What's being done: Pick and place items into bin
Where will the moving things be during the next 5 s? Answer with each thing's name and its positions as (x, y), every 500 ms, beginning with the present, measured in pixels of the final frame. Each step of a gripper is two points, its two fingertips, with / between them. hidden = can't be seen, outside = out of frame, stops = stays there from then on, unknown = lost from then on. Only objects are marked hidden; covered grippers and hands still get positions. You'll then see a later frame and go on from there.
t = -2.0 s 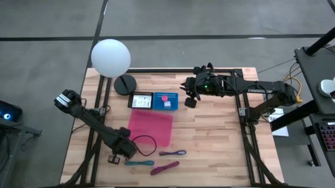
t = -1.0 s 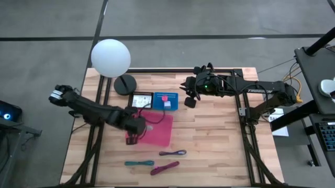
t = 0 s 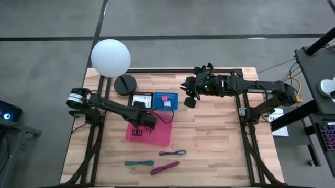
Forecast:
robot's left gripper: (141, 118)/(141, 119) (141, 115)/(141, 116) (139, 113)/(139, 116) (143, 119)/(143, 123) (139, 140)/(139, 144) (134, 157)/(133, 162) (131, 161)/(131, 166) (134, 163)/(133, 168) (132, 162)/(131, 170) (131, 160)/(130, 166) (127, 165)/(127, 166)

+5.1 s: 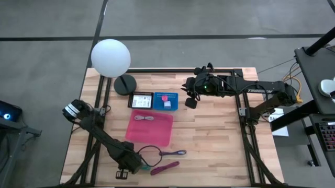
teal coiled cable: (136, 167) (145, 149) (151, 126) stops
robot's left gripper: (127, 166)/(127, 166) (137, 152)/(137, 153) (143, 128)/(143, 129) (142, 122)/(142, 122) (142, 121)/(142, 122) (143, 119)/(142, 120) (143, 119)/(142, 121) (146, 113)/(146, 119) (147, 97)/(147, 103) (131, 93)/(131, 100) (124, 91)/(123, 97)
robot's right gripper: (181, 88)/(182, 86) (181, 88)/(182, 86) (181, 88)/(182, 86) (181, 88)/(182, 86) (181, 88)/(182, 86) (181, 88)/(182, 86) (181, 88)/(182, 86) (181, 88)/(182, 87) (180, 95)/(180, 93) (180, 121)/(180, 118) (179, 146)/(179, 137)

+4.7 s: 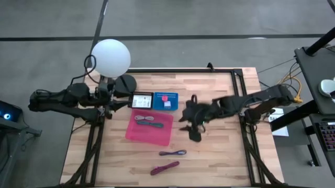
navy coiled cable: (173, 153) (173, 153) (173, 153) (173, 153) (174, 154) (177, 159) (171, 153) (156, 134) (148, 121) (150, 125) (152, 128)
robot's left gripper: (129, 93)/(129, 99) (120, 89)/(119, 95) stops
robot's right gripper: (179, 130)/(179, 123) (179, 151)/(179, 142) (180, 156)/(180, 148) (180, 157)/(180, 149) (180, 156)/(180, 149) (184, 160)/(184, 159) (181, 159)/(181, 158) (163, 137)/(163, 136) (154, 127)/(155, 127) (159, 132)/(159, 132) (159, 133)/(159, 132)

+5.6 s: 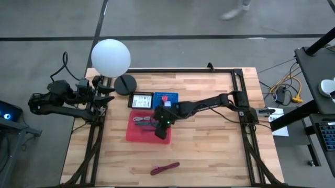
maroon coiled cable: (165, 168) (165, 168) (165, 168) (165, 168) (165, 168) (165, 169) (164, 170) (155, 165) (150, 143) (148, 128) (150, 128)
robot's right gripper: (156, 131)/(157, 129) (150, 132)/(151, 129) (154, 157)/(153, 152) (170, 167)/(168, 159) (175, 167)/(173, 160) (178, 169)/(176, 163) (178, 167)/(178, 167) (170, 164)/(170, 163) (159, 133)/(159, 133) (160, 129)/(160, 129) (160, 128)/(160, 127)

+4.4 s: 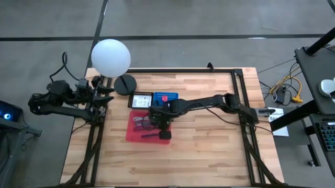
robot's left gripper: (119, 91)/(118, 98) (118, 91)/(117, 97) (117, 90)/(116, 97) (115, 90)/(114, 96) (114, 89)/(113, 96) (111, 87)/(110, 94) (112, 86)/(111, 92) (116, 91)/(116, 93) (121, 97)/(121, 97) (131, 108)/(131, 108) (131, 108)/(131, 108)
robot's right gripper: (160, 128)/(160, 128) (161, 128)/(161, 128) (158, 128)/(158, 125) (151, 116)/(151, 115) (181, 103)/(181, 102) (209, 106)/(209, 106) (216, 105)/(216, 105) (214, 106)/(214, 106) (215, 105)/(215, 105) (215, 105)/(215, 105) (213, 109)/(213, 109)

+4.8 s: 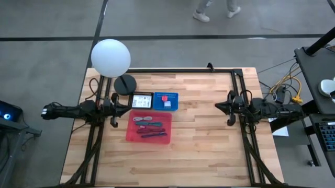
robot's right gripper: (214, 105)/(214, 105) (211, 113)/(211, 113) stops

